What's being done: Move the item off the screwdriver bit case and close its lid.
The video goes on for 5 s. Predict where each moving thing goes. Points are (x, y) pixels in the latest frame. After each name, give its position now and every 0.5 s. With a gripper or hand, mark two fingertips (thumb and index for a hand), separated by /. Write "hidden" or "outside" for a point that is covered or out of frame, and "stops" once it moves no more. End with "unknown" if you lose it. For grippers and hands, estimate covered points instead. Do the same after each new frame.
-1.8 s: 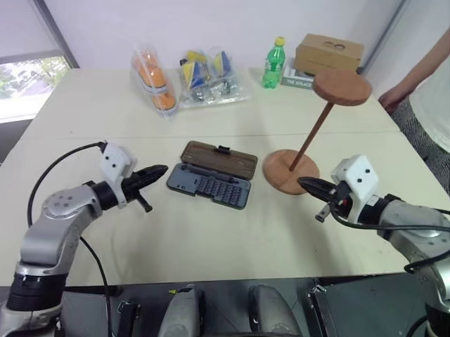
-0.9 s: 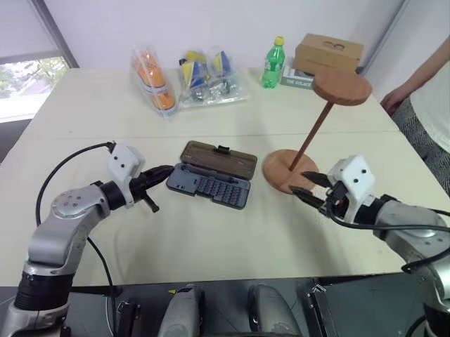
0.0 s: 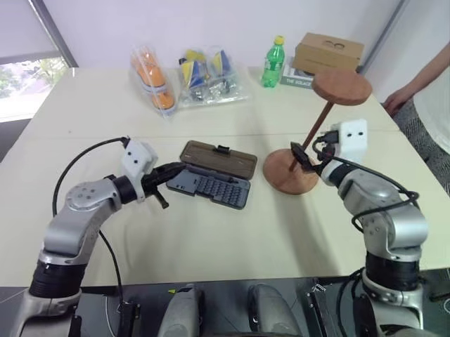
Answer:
wooden stand with round discs: (316, 131) (345, 119) (384, 102) (422, 99) (425, 109) (425, 115) (426, 119) stops
left gripper: (186, 164)/(185, 166) (189, 166)/(187, 168) (191, 168)/(189, 170) (193, 170)/(191, 172) (194, 170)/(193, 172) (196, 170)/(195, 172) (198, 170)/(196, 173) (196, 168)/(195, 171) (191, 164)/(189, 166) (187, 158)/(186, 161) (186, 157)/(185, 159)
right gripper: (291, 143)/(320, 138) (325, 126)/(346, 123) (370, 111)/(382, 108) (413, 107)/(416, 105) (411, 113)/(421, 113) (406, 114)/(424, 116) (402, 113)/(428, 117) (367, 118)/(397, 120) (300, 142)/(330, 133) (257, 154)/(283, 135) (244, 154)/(264, 133)

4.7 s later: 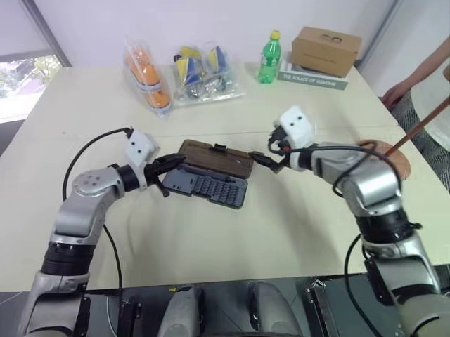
dark screwdriver bit case: (210, 174) (210, 174) (210, 174) (205, 178) (202, 190) (208, 194) stops
left gripper: (186, 156)/(185, 158) (186, 158)/(184, 160) (182, 159)/(181, 161) (181, 158)/(180, 160) (181, 155)/(179, 157) (182, 156)/(181, 158) (183, 156)/(181, 158) (186, 165)/(184, 167) (189, 180)/(187, 182) (189, 194)/(188, 196) (190, 207)/(189, 209)
right gripper: (249, 154)/(272, 133) (239, 155)/(257, 133) (237, 161)/(251, 139) (238, 161)/(244, 152) (234, 162)/(235, 160) (232, 161)/(233, 159) (235, 165)/(234, 159) (237, 164)/(240, 138) (239, 153)/(249, 122) (236, 158)/(244, 129) (233, 163)/(239, 137)

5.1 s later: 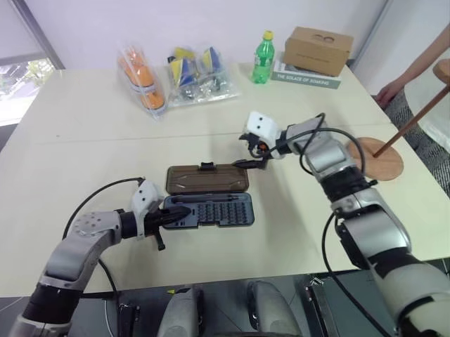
wooden stand with round discs: (418, 117) (417, 117) (415, 117) (414, 117) (416, 117) (418, 117) (416, 117) (416, 117) (422, 120) (430, 123) (434, 126)
dark screwdriver bit case: (208, 197) (207, 195) (205, 193) (204, 191) (203, 187) (202, 183) (199, 185) (199, 185) (201, 189) (205, 194) (210, 199)
left gripper: (191, 210)/(189, 212) (190, 210)/(189, 212) (189, 210)/(188, 212) (189, 207)/(188, 209) (190, 192)/(189, 194) (191, 176)/(189, 178) (185, 104)/(184, 107) (164, 151)/(162, 153) (170, 161)/(168, 163) (174, 168)/(172, 170) (156, 165)/(155, 167)
right gripper: (232, 164)/(238, 138) (230, 166)/(235, 149) (232, 167)/(235, 158) (234, 166)/(234, 164) (231, 160)/(231, 157) (229, 154)/(229, 151) (226, 156)/(226, 154) (226, 156)/(225, 154) (252, 168)/(254, 152) (286, 182)/(290, 149) (255, 190)/(266, 170)
human hand on the left: (382, 107)/(375, 104) (383, 108)/(375, 105) (381, 108)/(374, 105) (380, 108)/(373, 105) (383, 109)/(376, 106) (385, 110)/(378, 107) (380, 108)/(373, 105) (381, 107)/(374, 105) (386, 110)/(379, 107) (392, 113)/(385, 110) (398, 116)/(390, 113)

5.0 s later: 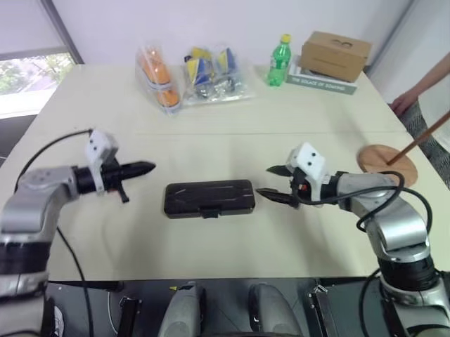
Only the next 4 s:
wooden stand with round discs: (434, 126) (430, 123) (430, 123) (426, 121) stops
dark screwdriver bit case: (210, 199) (205, 201) (205, 201) (203, 201) (200, 201) (199, 203) stops
left gripper: (156, 165)/(155, 167) (195, 152)/(195, 154) (204, 164)/(202, 166) (206, 171)/(205, 173) (210, 179)/(208, 181) (210, 181)/(208, 183) (210, 182)/(208, 185) (205, 181)/(203, 183) (179, 159)/(177, 161)
right gripper: (255, 190)/(266, 170) (223, 215)/(224, 212) (197, 223)/(198, 220) (198, 223)/(198, 220) (196, 219)/(197, 216) (195, 219)/(196, 217) (195, 220)/(196, 217) (201, 217)/(201, 214) (227, 196)/(228, 193)
human hand on the left: (398, 116)/(390, 113) (392, 113)/(385, 110) (394, 112)/(387, 109) (390, 110)/(383, 107) (385, 108)/(378, 105) (382, 104)/(375, 101) (378, 99)/(371, 96) (373, 94)/(366, 90) (375, 93)/(367, 90)

